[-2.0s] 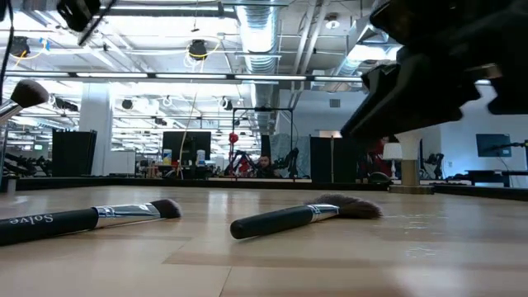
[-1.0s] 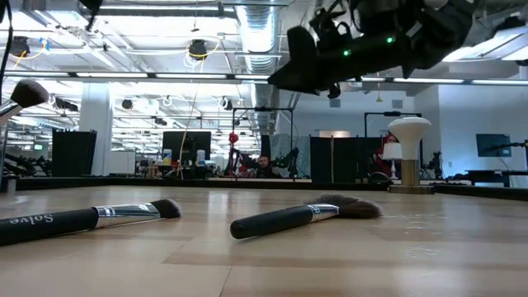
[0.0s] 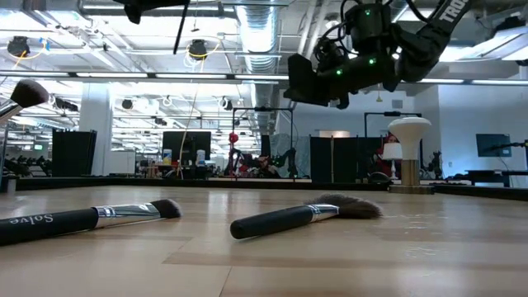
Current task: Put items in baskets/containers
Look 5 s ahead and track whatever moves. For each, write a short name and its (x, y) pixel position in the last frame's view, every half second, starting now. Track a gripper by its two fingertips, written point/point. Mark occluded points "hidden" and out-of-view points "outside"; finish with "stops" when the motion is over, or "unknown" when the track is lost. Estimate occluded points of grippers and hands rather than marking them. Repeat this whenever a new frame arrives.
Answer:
thin black makeup brush: (182, 21) (195, 25) (195, 26) (161, 29) (101, 21) hidden hidden hidden hidden hidden hidden
robot's left gripper: outside (200, 6)/(200, 6) (200, 9)/(200, 9) (174, 14)/(174, 13) outside outside outside outside outside outside (171, 57)/(161, 33)
robot's right gripper: (283, 94)/(290, 97) (293, 95)/(300, 98) (293, 88)/(301, 91) (282, 71)/(290, 72) (268, 105)/(273, 104) (284, 102)/(288, 102) (303, 54)/(307, 63) (338, 20)/(341, 34) (337, 27)/(341, 41) (339, 29)/(342, 43) (358, 61)/(358, 69)

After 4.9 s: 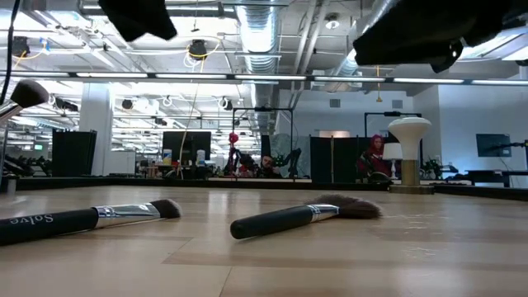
angled Solve makeup brush: (84, 220) (84, 220) (83, 220) (80, 216) (76, 213) (71, 185) (61, 58) (46, 22) (25, 46) (14, 65) (15, 75)
robot's left gripper: (170, 37)/(157, 10) (150, 135)/(152, 121) (129, 180)/(143, 169) (113, 225)/(130, 220) (90, 234)/(95, 235) (95, 201)/(96, 201) outside outside (26, 23)/(19, 18) (16, 77)/(8, 72) (16, 79)/(1, 71)
robot's right gripper: (354, 49)/(355, 59) (379, 108)/(376, 107) (383, 127)/(378, 120) (378, 133)/(374, 125) (386, 130)/(381, 123) (387, 129)/(383, 123) (396, 127)/(391, 122) (387, 120)/(384, 117) (381, 104)/(379, 106) (382, 66)/(380, 77) (387, 57)/(385, 72)

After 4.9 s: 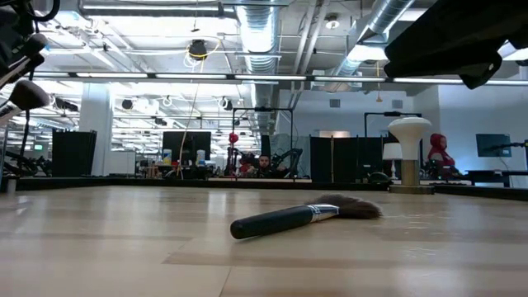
angled Solve makeup brush: (16, 72) (12, 87) (12, 87) (12, 87) (9, 91) (8, 95) stops
robot's left gripper: (15, 79)/(4, 73) (34, 70)/outside (29, 40)/outside (74, 62)/(45, 44) (87, 105)/(68, 98) (61, 70)/(45, 61) (142, 34)/(132, 25) (224, 40)/(211, 11) outside outside outside
robot's right gripper: (387, 58)/(386, 72) (385, 54)/(384, 69) (386, 57)/(384, 72) (371, 136)/(372, 141) (368, 136)/(369, 141) (369, 136)/(370, 141) (368, 136)/(369, 141) (370, 137)/(371, 142) (385, 136)/(384, 141) (379, 159)/(380, 163) (345, 164)/(348, 168)

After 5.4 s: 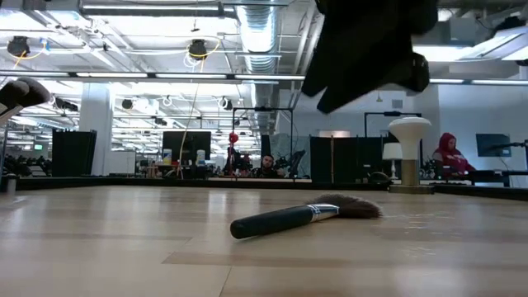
large fluffy makeup brush: (305, 215) (305, 215) (305, 215) (305, 215) (305, 215) (305, 215) (310, 217) (325, 210) (368, 174) (410, 106) (412, 22)
robot's right gripper: (308, 98)/(320, 112) (310, 86)/(327, 104) (278, 99)/(305, 111) (274, 136)/(302, 142) (282, 167)/(316, 171) (287, 183)/(336, 185) (292, 230)/(336, 229) (334, 233)/(344, 232) (404, 191)/(408, 189) (389, 89)/(390, 89) outside

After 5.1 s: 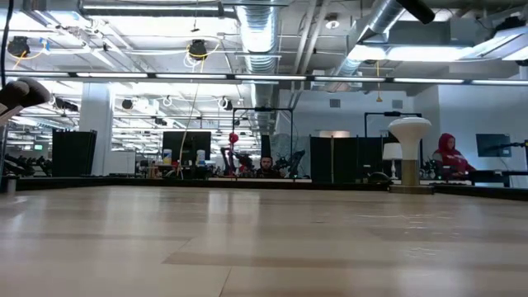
large fluffy makeup brush: (412, 6) hidden (328, 12) (327, 12) (324, 13) (319, 13) (314, 13) (294, 20) (287, 24) (286, 29) hidden
robot's right gripper: outside outside outside outside outside outside outside outside outside (282, 6)/(282, 13) (283, 23)/(283, 32)

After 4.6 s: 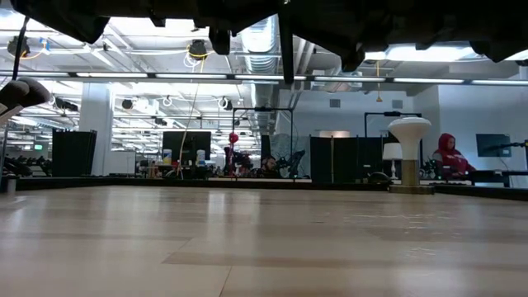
large fluffy makeup brush: (285, 30) hidden hidden hidden (31, 18) (20, 31) (6, 41) (2, 35) (3, 28) (5, 19) (3, 25)
robot's right gripper: (282, 10)/(282, 17) (283, 24)/(284, 35) (284, 35)/(285, 47) (284, 37)/(285, 47) (285, 44)/(285, 53) (286, 44)/(286, 54) (286, 44)/(286, 54) (286, 49)/(286, 58) stops

